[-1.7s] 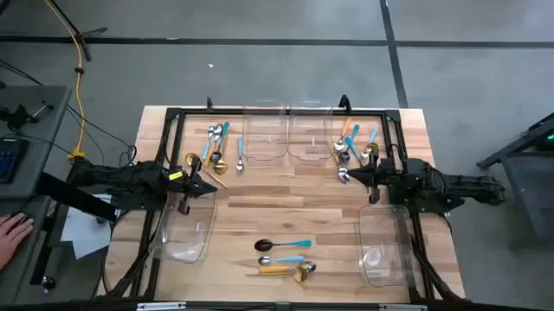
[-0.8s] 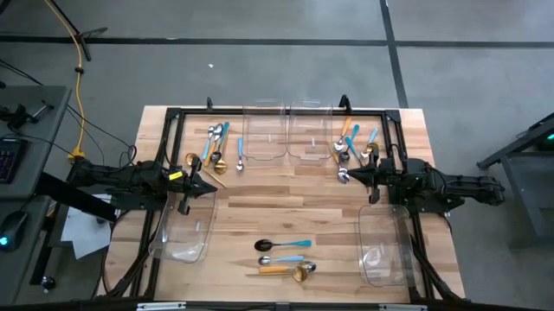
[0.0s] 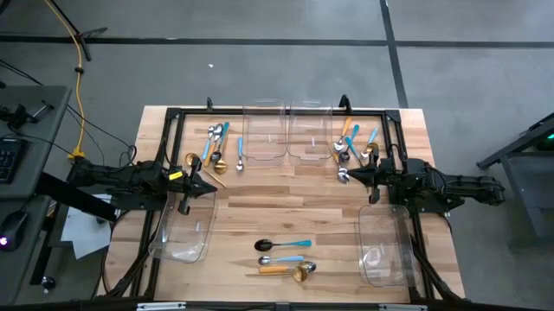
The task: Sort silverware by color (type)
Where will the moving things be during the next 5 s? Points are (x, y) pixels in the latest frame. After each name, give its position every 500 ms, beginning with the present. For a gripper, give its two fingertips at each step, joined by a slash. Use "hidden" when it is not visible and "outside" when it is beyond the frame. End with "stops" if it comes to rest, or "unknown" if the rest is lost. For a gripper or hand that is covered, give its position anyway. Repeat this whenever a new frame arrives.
robot's right gripper: (347, 172)/(347, 172) (347, 172)/(347, 172) (347, 172)/(347, 172) (347, 172)/(347, 172) (347, 172)/(347, 172) (347, 172)/(347, 172) (347, 172)/(347, 172) (347, 172)/(347, 172) (347, 172)/(347, 172) (354, 157)/(354, 156) (364, 137)/(368, 132)

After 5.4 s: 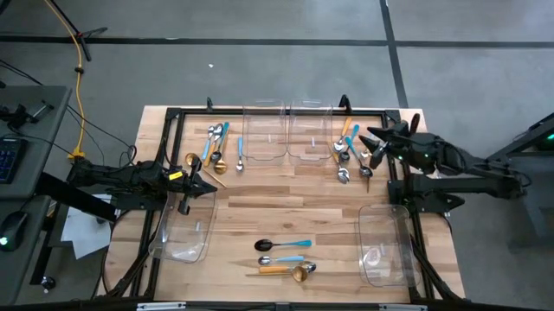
robot's left gripper: (217, 190)/(217, 190) (216, 188)/(216, 188) (213, 160)/(213, 161) (238, 169)/(238, 174) stops
robot's right gripper: (359, 136)/(366, 129) (354, 136)/(361, 128) (354, 140)/(361, 133) (359, 155)/(367, 150) (355, 163)/(363, 158) (355, 164)/(363, 160) (353, 165)/(361, 161) (356, 165)/(363, 162) (355, 166)/(362, 163) (354, 162)/(362, 159) (356, 166)/(363, 163)

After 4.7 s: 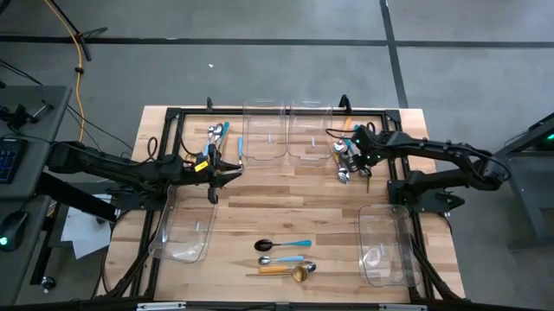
black spoon with teal handle: (357, 160) (357, 160) (357, 160) (360, 162) (365, 168) (363, 161) (336, 142) (324, 149) (311, 157) (292, 168) (275, 178)
robot's left gripper: (242, 168)/(242, 174) (242, 168)/(242, 174) (242, 168)/(242, 174) (242, 168)/(242, 174) (242, 168)/(242, 173) (242, 168)/(242, 173) (242, 168)/(242, 174) (249, 168)/(250, 173) (254, 168)/(255, 173) (273, 173)/(273, 179) (275, 170)/(275, 180)
robot's right gripper: (356, 164)/(363, 161) (354, 165)/(361, 163) (355, 166)/(360, 164) (364, 167)/(364, 167) (370, 177)/(371, 177) (365, 167)/(365, 167) (337, 151)/(337, 151) (313, 159)/(313, 159) (307, 162)/(307, 162) (287, 173)/(287, 173) (276, 183)/(276, 183)

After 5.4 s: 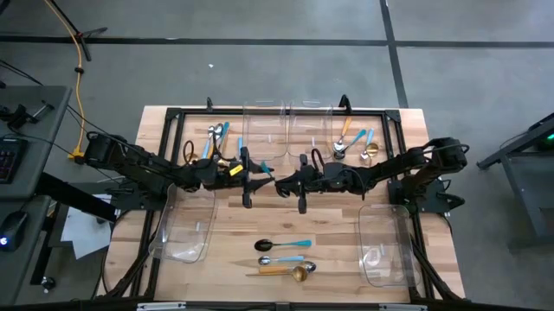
black spoon with teal handle: (275, 180) (270, 178) (257, 172) (248, 177) (238, 179) (209, 197) (184, 223) (185, 231) (186, 230) stops
robot's left gripper: (275, 171)/(275, 178) (275, 174)/(275, 175) (258, 169)/(259, 169) (244, 177)/(244, 177) (243, 174)/(243, 174) (215, 190)/(215, 190) (188, 213)/(188, 213) (189, 221)/(189, 221) stops
robot's right gripper: (275, 184)/(275, 184) (275, 184)/(276, 182) (284, 184)/(285, 173) (313, 173)/(316, 163) (321, 172)/(323, 162) stops

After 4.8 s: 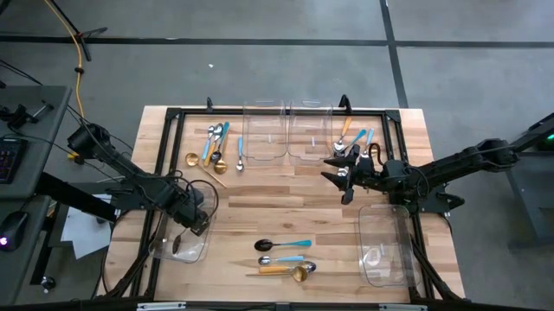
robot's left gripper: (191, 221)/(191, 221) (190, 220)/(192, 222) (198, 220)/(201, 224) (239, 182)/(240, 189) (247, 174)/(247, 181) stops
robot's right gripper: (322, 172)/(323, 162) (322, 172)/(323, 162) (322, 172)/(323, 162) (321, 172)/(323, 162) (321, 173)/(323, 162) (320, 174)/(322, 163) (315, 183)/(316, 173) (296, 232)/(295, 221) (288, 250)/(287, 239) (290, 247)/(289, 237) (291, 241)/(291, 240)

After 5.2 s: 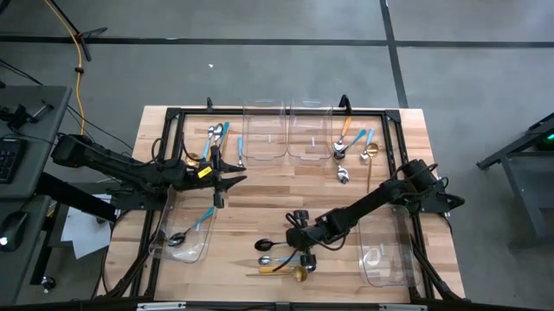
black spoon with teal handle: (282, 243) (294, 223) (293, 191) (286, 182) (277, 180) (270, 179) (270, 178) (269, 178) (265, 177) (255, 174) (248, 172)
robot's left gripper: (246, 170)/(247, 176) (246, 170)/(247, 177) (246, 170)/(247, 176) (255, 171)/(256, 177) (261, 168)/(262, 174) (268, 175)/(268, 182) (268, 177)/(268, 183) (268, 174)/(268, 180) (268, 176)/(268, 177) (265, 176)/(265, 176) (247, 170)/(247, 170)
robot's right gripper: (292, 241)/(291, 240) (304, 219)/(304, 219) (300, 192)/(300, 192) (282, 180)/(282, 180) (274, 179)/(274, 179) (272, 180)/(272, 180) (272, 180)/(272, 180) (271, 181)/(271, 181) (271, 182)/(271, 182) (275, 182)/(275, 174) (299, 173)/(300, 163)

